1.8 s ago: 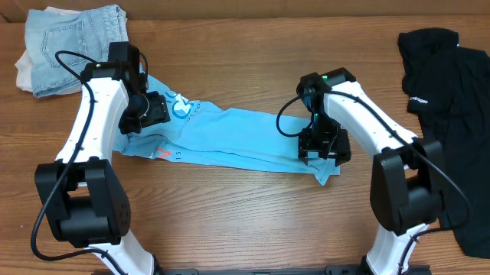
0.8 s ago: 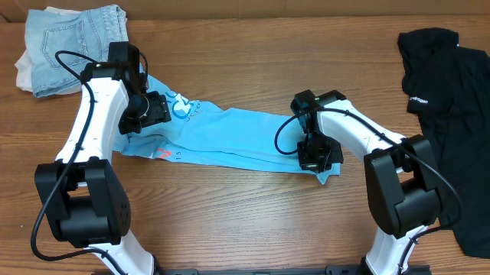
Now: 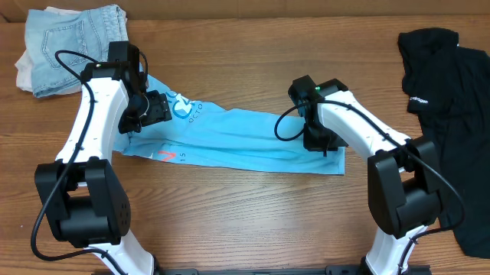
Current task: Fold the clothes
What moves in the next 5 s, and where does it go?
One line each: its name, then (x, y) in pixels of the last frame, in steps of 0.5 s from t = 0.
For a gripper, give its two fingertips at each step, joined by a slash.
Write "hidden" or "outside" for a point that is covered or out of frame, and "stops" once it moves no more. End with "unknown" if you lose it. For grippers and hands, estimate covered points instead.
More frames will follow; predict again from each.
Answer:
light blue printed t-shirt: (218, 137) (218, 137) (218, 137) (214, 135) (217, 134) (220, 134) (220, 134) (220, 134) (220, 134) (220, 135) (241, 129)
robot's left gripper: (139, 128)/(166, 119) (139, 128)/(165, 120) (167, 113)/(167, 113) (198, 140)/(198, 140) (175, 141)/(176, 141) (156, 121)/(179, 113) (150, 123)/(184, 111) stops
robot's right gripper: (332, 150)/(332, 150) (315, 158)/(347, 156) (322, 138)/(323, 138) (313, 155)/(313, 155) (336, 152)/(337, 152) (350, 113)/(379, 126) (324, 137)/(352, 150) (316, 143)/(337, 154) (329, 132)/(354, 147) (319, 143)/(323, 146) (363, 135)/(363, 135)

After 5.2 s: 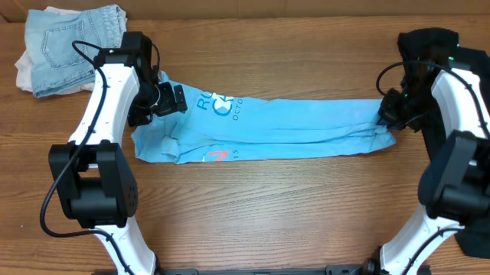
light blue printed t-shirt: (252, 126) (242, 126) (231, 125) (223, 125) (220, 125) stops
robot's right gripper: (380, 124)/(380, 125) (345, 108)/(346, 108) (291, 118)/(291, 118) (260, 123)/(262, 124) (239, 129)/(263, 132) (253, 116)/(277, 121) (228, 148)/(254, 142) (230, 139)/(255, 131) (240, 136)/(244, 135) (239, 114)/(239, 114) (223, 113)/(248, 109)

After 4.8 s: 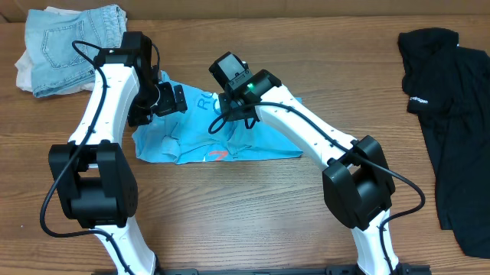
light blue printed t-shirt: (217, 125) (217, 125) (217, 125) (217, 125) (217, 125) (217, 125) (236, 128) (245, 129) stops
robot's left gripper: (150, 123)/(184, 111) (150, 123)/(184, 111) (150, 123)/(184, 111) (150, 123)/(184, 111) (150, 122)/(184, 111) (150, 122)/(184, 111) (150, 122)/(184, 111) (146, 118)/(179, 108) (154, 127)/(183, 118) (165, 128)/(189, 119) (191, 125)/(202, 122)
robot's right gripper: (237, 109)/(237, 109) (228, 120)/(260, 114) (263, 120)/(263, 120) (251, 157)/(251, 157) (290, 104)/(298, 106) (285, 143)/(292, 144) (311, 145)/(312, 146) (331, 110)/(364, 123) (362, 103)/(391, 123) stops

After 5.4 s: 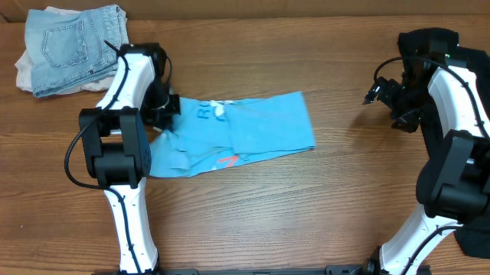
light blue printed t-shirt: (227, 133) (208, 122) (234, 124) (241, 125) (242, 125) (243, 125) (243, 125) (243, 125) (245, 125) (250, 127) (251, 128)
robot's left gripper: (170, 131)/(171, 131) (162, 98)/(162, 98) (230, 107)/(230, 107) (239, 105)/(239, 105) (258, 106)/(273, 107) (252, 117)/(275, 119) (210, 110)/(243, 112) (238, 123)/(259, 127) (254, 124)/(254, 124) (276, 144)/(289, 150) (269, 127)/(295, 135)
robot's right gripper: (364, 104)/(392, 125) (365, 97)/(393, 118) stops

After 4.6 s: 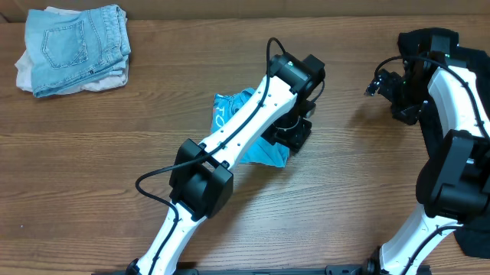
robot's left gripper: (276, 145)/(294, 154) (262, 116)/(287, 122) (261, 107)/(287, 106) (266, 104)/(290, 101) (280, 91)/(280, 91) (297, 81)/(297, 81) (296, 108)/(329, 110) (277, 121)/(313, 128) (281, 141)/(307, 150) (273, 138)/(294, 147) (280, 143)/(280, 144)

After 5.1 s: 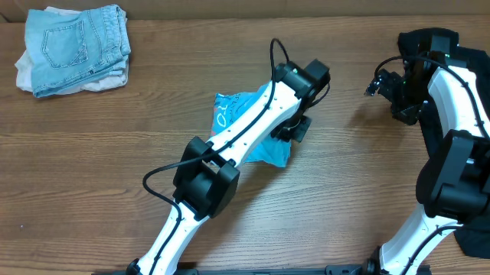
robot's left gripper: (282, 141)/(282, 141) (305, 156)/(310, 159) (289, 140)/(322, 160) (251, 107)/(284, 113) (251, 114)/(279, 119) (259, 114)/(272, 117) (255, 113)/(269, 116) (256, 113)/(261, 114) (256, 117)/(256, 117) (266, 107)/(267, 108) (266, 113)/(279, 116)

